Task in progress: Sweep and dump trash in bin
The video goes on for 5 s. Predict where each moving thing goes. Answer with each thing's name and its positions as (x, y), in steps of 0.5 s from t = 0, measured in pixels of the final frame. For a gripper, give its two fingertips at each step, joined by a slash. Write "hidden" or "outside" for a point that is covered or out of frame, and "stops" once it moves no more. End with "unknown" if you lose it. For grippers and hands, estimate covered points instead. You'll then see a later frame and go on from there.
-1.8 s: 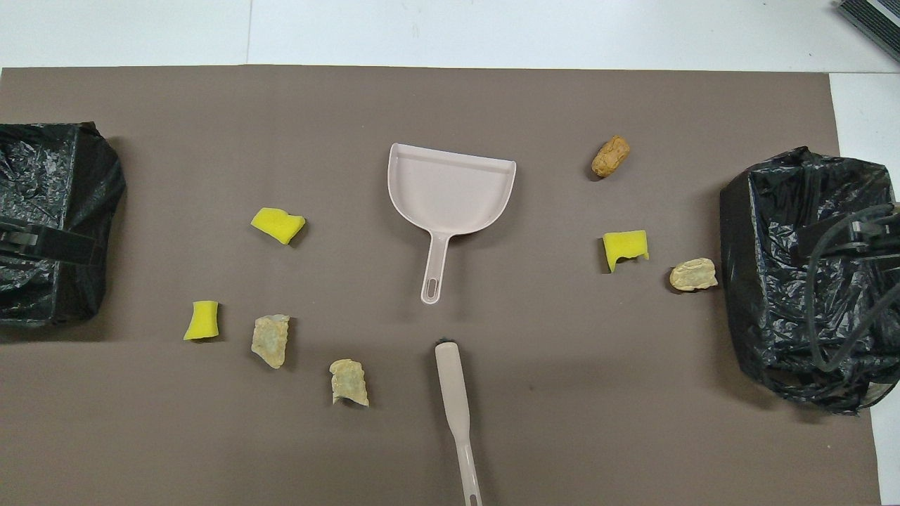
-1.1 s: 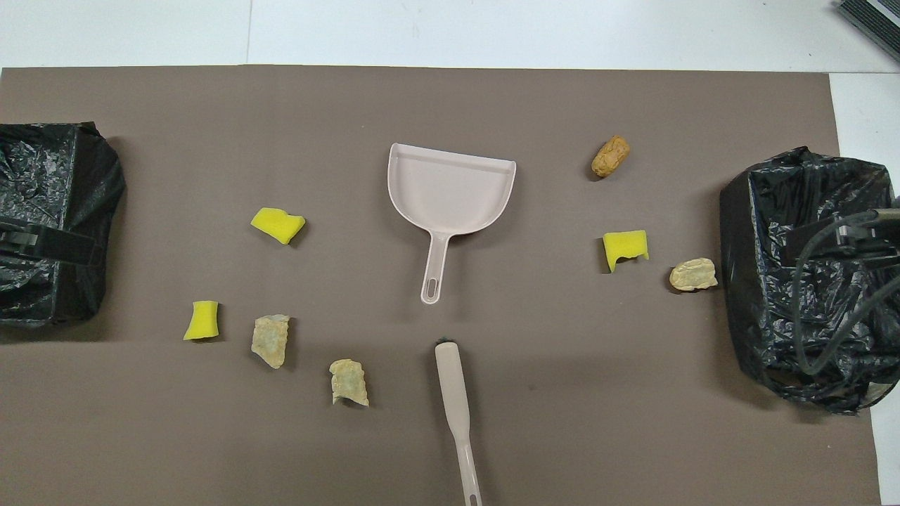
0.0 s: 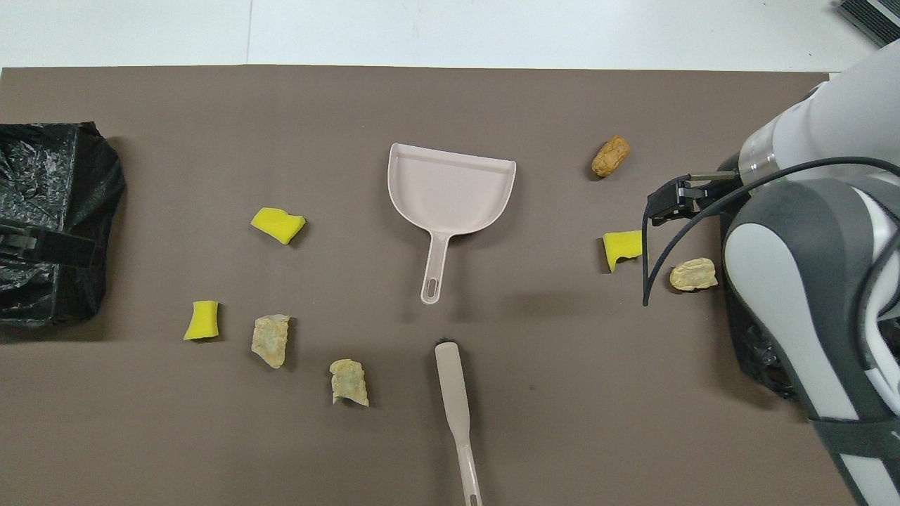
beige hand brush: (457, 422) (457, 422) (457, 422) (457, 422) (457, 422) (457, 422) (456, 422) (438, 416) (386, 414) (315, 387) (249, 347)
dumpling with orange-striped side: (349, 382) (349, 382) (349, 382) (349, 382) (349, 382) (349, 382) (349, 382) (349, 382) (344, 378) (308, 339) (273, 302)
robot's left gripper: (83, 254)/outside (59, 266)/outside (136, 285)/(48, 278) (383, 393)/(314, 387) (488, 458)/(431, 466) (485, 476)/(454, 481) (479, 469)/(445, 474) (456, 453)/(441, 454) (377, 462)/(361, 460) (303, 423)/(289, 419) (246, 371)/(231, 366)
robot's right gripper: (722, 218)/(656, 218) (724, 216)/(658, 215) (725, 217)/(659, 216) (722, 223)/(657, 222) (714, 235)/(651, 234) (650, 234)/(591, 236) (582, 242)/(524, 237) (523, 240)/(467, 228) (478, 265)/(425, 254) (461, 274)/(413, 265) (452, 276)/(434, 274)

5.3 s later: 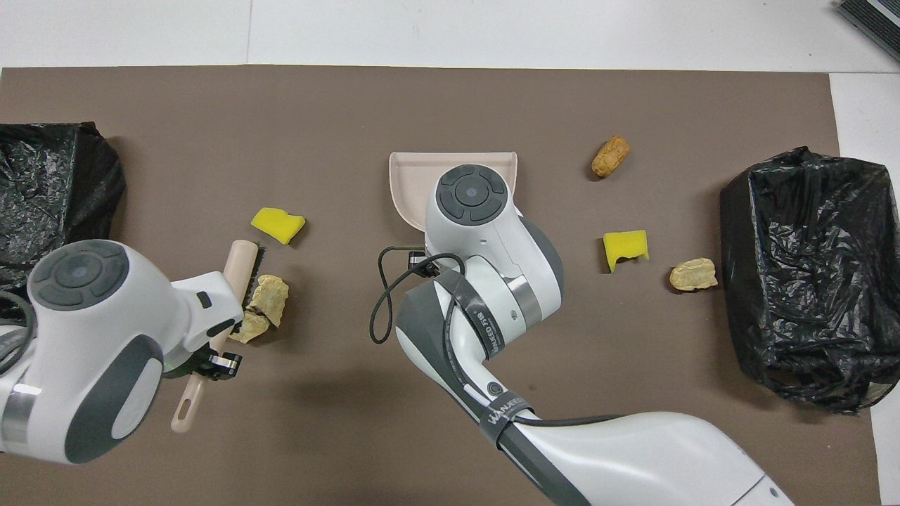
beige dustpan: (453, 211) (450, 189) (469, 223) (475, 263) (471, 284) (467, 278) (467, 278) (467, 278) (460, 270) stops
beige hand brush: (218, 335) (131, 355) (162, 366) (221, 353) (287, 337) (349, 336) (409, 338) (346, 296) (232, 247) (227, 253) (296, 276)
yellow sponge piece: hidden (202, 320) (202, 320) (249, 308) (305, 286) (374, 281) (433, 282) (425, 269) (419, 259) (417, 259) (432, 266)
yellow sponge piece: (278, 225) (278, 225) (278, 225) (278, 225) (278, 225) (278, 225) (278, 225) (278, 225) (278, 225) (278, 225) (345, 236)
wide pale dumpling: (243, 323) (242, 323) (242, 323) (277, 326) (329, 322) (384, 322) (440, 313) (432, 307) (421, 298) stops
dumpling with orange-striped side: (269, 298) (269, 298) (269, 298) (291, 290) (321, 259) (355, 236) (361, 236) (361, 236) (361, 236) (361, 236) (393, 240)
robot's left gripper: (209, 372)/(192, 369) (134, 391)/(116, 396) (169, 403)/(152, 410) (234, 384)/(218, 389) (298, 367)/(283, 370) (359, 368)/(345, 370) (419, 374)/(404, 375) (355, 330)/(339, 332) (232, 282)/(216, 281) (206, 285)/(191, 282) (291, 303)/(277, 300)
robot's right gripper: (459, 277)/(441, 277) (509, 252)/(494, 261) (552, 236)/(547, 253) (554, 242)/(557, 260) (544, 249)/(548, 266) (540, 254)/(542, 271) (541, 256)/(543, 273) (540, 255)/(542, 273) (534, 258)/(534, 275) stops

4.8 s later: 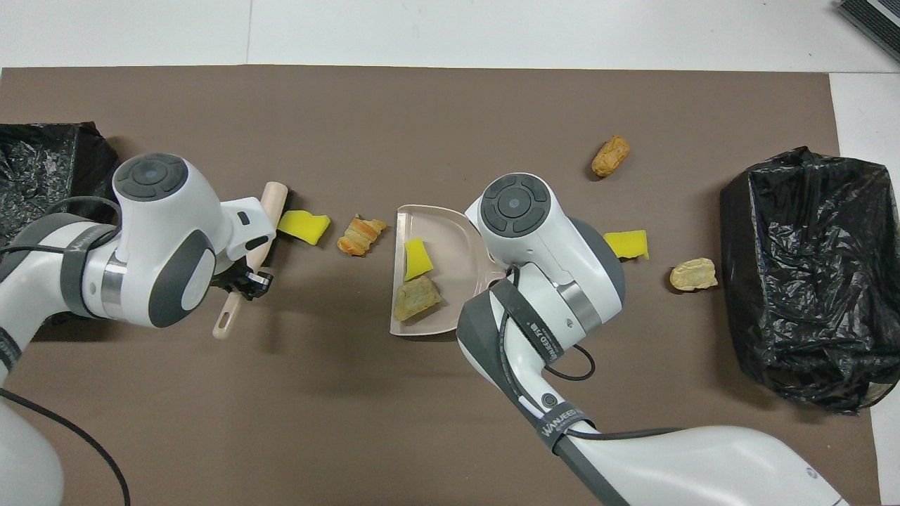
beige dustpan: (457, 271) (458, 270) (461, 270) (468, 269) (504, 259) (588, 242) (705, 231) (825, 248) (878, 265) stops
beige hand brush: (250, 259) (342, 293) (401, 317) (390, 329) (388, 355) (408, 436) (421, 477) (423, 478) (425, 477) stops
yellow sponge piece: (416, 259) (447, 274) (466, 282) (471, 281) (511, 269) (599, 252) (715, 242) (836, 260) (871, 269) (840, 258) (817, 253)
yellow sponge piece: (304, 226) (385, 246) (436, 257) (437, 261) (473, 253) (557, 236) (671, 224) (792, 241) (827, 256) (793, 256) (775, 258)
wide pale dumpling: (416, 298) (418, 299) (433, 302) (440, 302) (479, 294) (565, 278) (678, 270) (798, 287) (838, 301) (811, 299) (808, 303)
dumpling with orange-striped side: (361, 236) (424, 245) (462, 249) (466, 248) (501, 237) (586, 217) (700, 205) (823, 220) (855, 233) (815, 230) (787, 230)
robot's left gripper: (241, 292)/(227, 288) (342, 322)/(328, 320) (404, 350)/(389, 349) (397, 355)/(382, 358) (396, 386)/(380, 391) (416, 489)/(400, 490) outside outside (437, 483)/(387, 491) (357, 396)/(298, 397) (270, 327)/(202, 324)
robot's right gripper: (531, 263)/(531, 280) (532, 264)/(531, 282) (534, 265)/(533, 283) (542, 263)/(541, 280) (580, 245)/(581, 263) (669, 226)/(672, 244) (805, 205)/(807, 224) outside outside outside outside

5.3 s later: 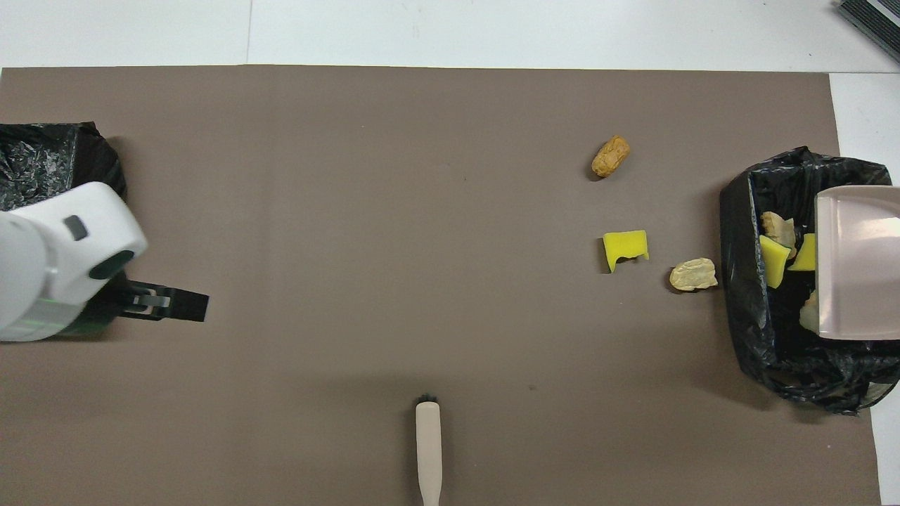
beige dustpan: (875, 263) (805, 233) (675, 207) (574, 209) (497, 212) (440, 229) (433, 239) stops
robot's left gripper: (194, 309)/(115, 302) (123, 286)/(34, 273) (126, 263)/(38, 250) (125, 268)/(37, 254) (136, 288)/(50, 274) (138, 299)/(52, 284) (141, 302)/(56, 287) (167, 307)/(86, 290) (320, 286)/(255, 271) (426, 292)/(372, 284) (445, 295)/(392, 289)
robot's right gripper: outside outside (770, 243)/(761, 260) (634, 273)/(618, 283) (528, 285)/(511, 288) (446, 301)/(428, 301) (441, 308)/(419, 307) (460, 337)/(406, 336) (448, 429)/(393, 433) (462, 492)/(408, 491) outside

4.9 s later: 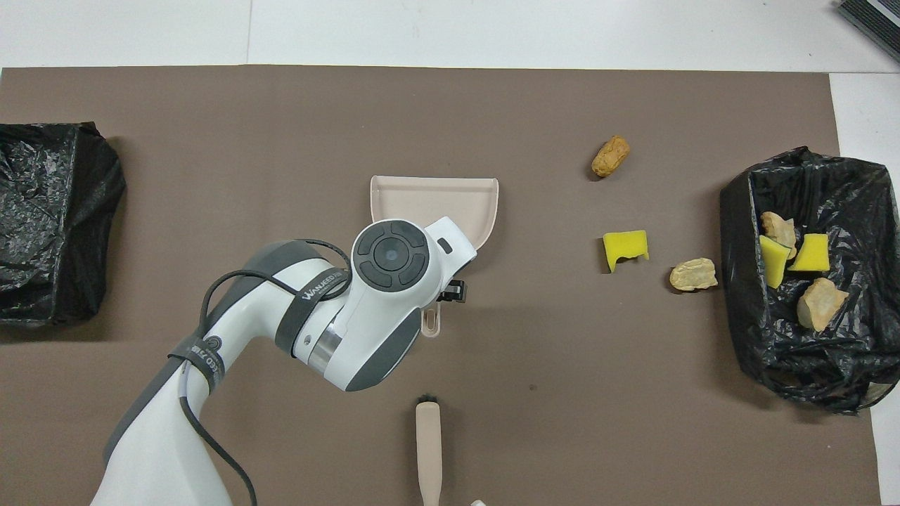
beige dustpan: (433, 239) (433, 239) (436, 234) (402, 241) (380, 253) (379, 259) (364, 264) (359, 282) (360, 301) (365, 300) (364, 293)
beige hand brush: (429, 474) (429, 474) (440, 475) (493, 454) (575, 404) (668, 330) (714, 304) (684, 298) (623, 297) (705, 287) (719, 293)
notched yellow sponge piece: (626, 249) (626, 249) (626, 249) (626, 249) (626, 249) (626, 249) (626, 249) (626, 249) (581, 249) stops
robot's left gripper: (442, 293)/(389, 286) (446, 296)/(402, 291) (429, 295)/(412, 292) (356, 294)/(340, 284) (309, 302)/(298, 288) (301, 301)/(293, 285) (280, 288)/(276, 271) (275, 301)/(273, 283) (277, 320)/(275, 302) (284, 317)/(282, 299) (283, 316)/(280, 298)
robot's right gripper: outside outside outside outside (573, 446)/(556, 442) (677, 364)/(659, 363) (727, 336)/(709, 336) (693, 326)/(678, 327) (631, 328)/(615, 328) (728, 311)/(711, 313) (737, 321)/(720, 322)

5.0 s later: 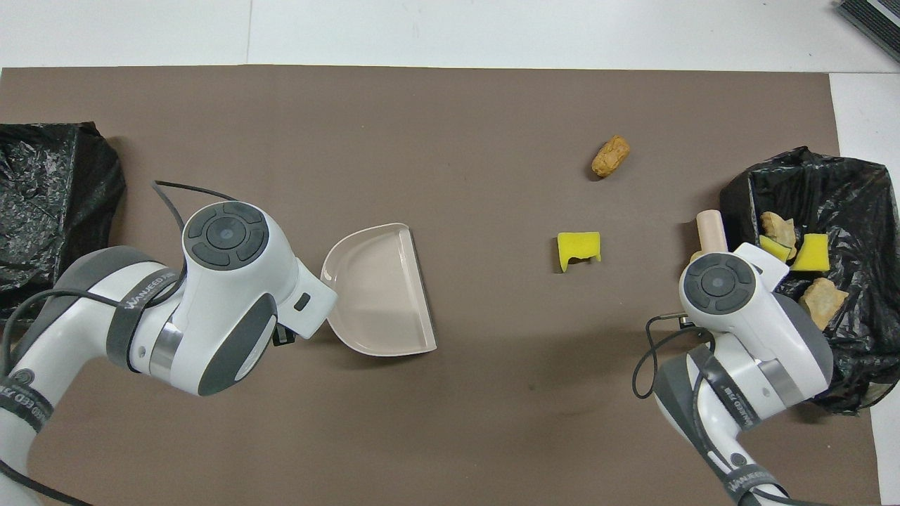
beige dustpan: (364, 292) (366, 292) (366, 292) (367, 285) (391, 268) (406, 267) (410, 271) (411, 273) (408, 273) (398, 274) (301, 252)
beige hand brush: (720, 294) (654, 294) (612, 294) (603, 264) (652, 199) (631, 199) (580, 231) (502, 272) (469, 284) (496, 282) (517, 312)
notched yellow sponge piece: (579, 249) (579, 249) (562, 241) (521, 233) (512, 232) (512, 232) (511, 235) (461, 261) (421, 279) (406, 282) (308, 262)
pale oval dumpling: (700, 267) (644, 266) (601, 266) (547, 270) (536, 271) (536, 271) (536, 272) (482, 298) (451, 308) (437, 313) (338, 299)
brown fried nugget: (610, 156) (610, 156) (610, 156) (610, 156) (610, 156) (582, 165) (535, 187) (461, 220) (422, 232) (412, 237) (322, 215)
robot's left gripper: (283, 316)/(280, 298) (284, 316)/(281, 298) (285, 316)/(281, 299) (297, 312)/(292, 295) (329, 302)/(322, 286) (339, 306)/(332, 289) (344, 311)/(338, 295) (343, 312)/(336, 295) (341, 311)/(334, 295) (314, 299)/(310, 281) (206, 267)/(204, 248)
robot's right gripper: (735, 321)/(719, 322) (664, 323)/(649, 324) (588, 322)/(573, 325) (660, 264)/(645, 270) (700, 203)/(685, 211) (649, 221)/(635, 226) (583, 264)/(570, 269) (512, 305)/(498, 308) (476, 320)/(463, 322) (541, 314)/(527, 317) (554, 344)/(538, 346)

